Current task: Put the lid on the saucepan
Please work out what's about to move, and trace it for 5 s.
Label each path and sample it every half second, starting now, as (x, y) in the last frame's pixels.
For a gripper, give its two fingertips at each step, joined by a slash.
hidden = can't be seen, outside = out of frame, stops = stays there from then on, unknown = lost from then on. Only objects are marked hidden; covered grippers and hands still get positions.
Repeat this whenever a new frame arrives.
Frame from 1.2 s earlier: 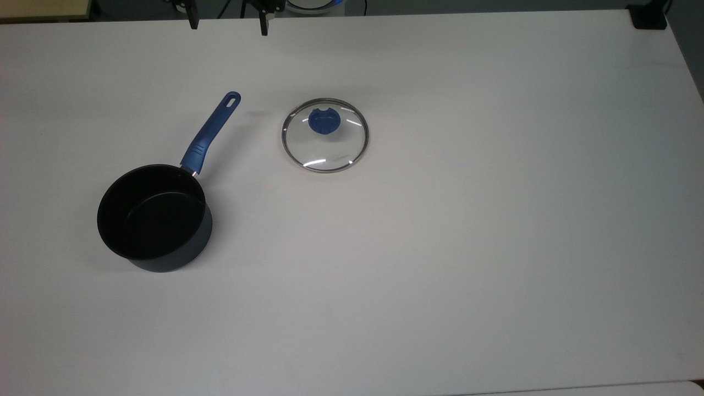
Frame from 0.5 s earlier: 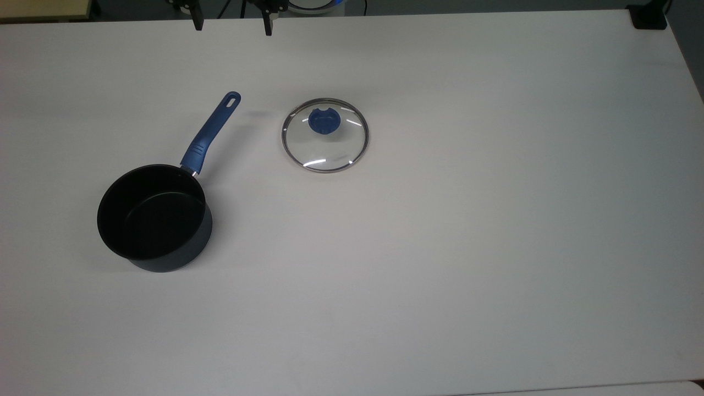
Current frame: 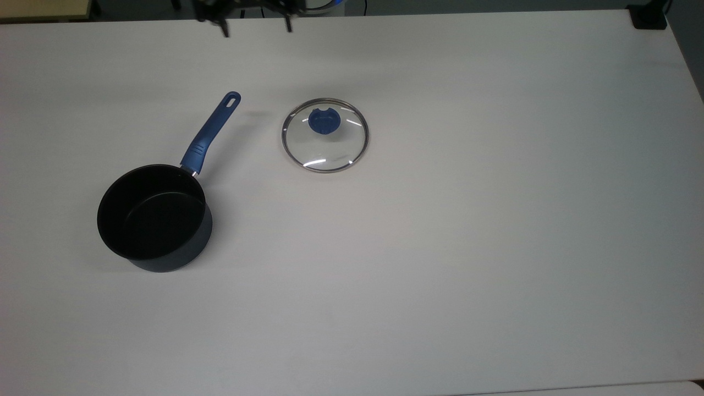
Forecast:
glass lid with blue knob: (324, 134) (324, 134) (325, 134) (333, 135) (325, 130) (281, 119) (199, 167) (156, 199) (157, 204) stops
gripper: (231, 38)/(288, 32) (296, 96)/(344, 96) (311, 124)/(356, 123) (324, 131)/(356, 130) (318, 125)/(351, 124) (265, 102)/(302, 106) (176, 151)/(207, 166) (138, 180)/(165, 199) (141, 189)/(168, 209) (115, 173)/(147, 205) (127, 81)/(165, 111)

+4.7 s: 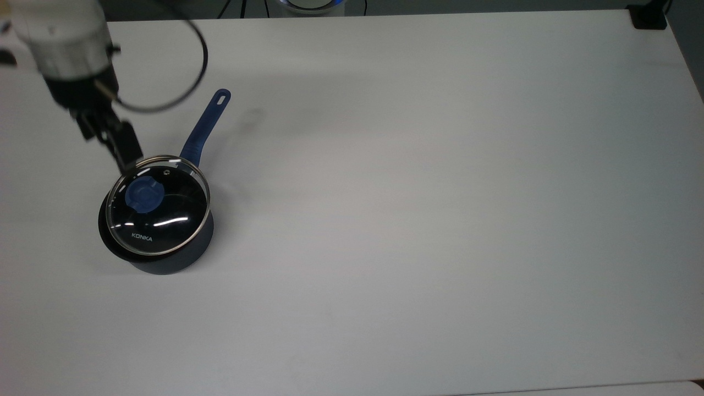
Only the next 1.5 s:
gripper: (98, 144)/(131, 177) (152, 62)/(193, 90) (212, 42)/(262, 63) (212, 36)/(271, 42)

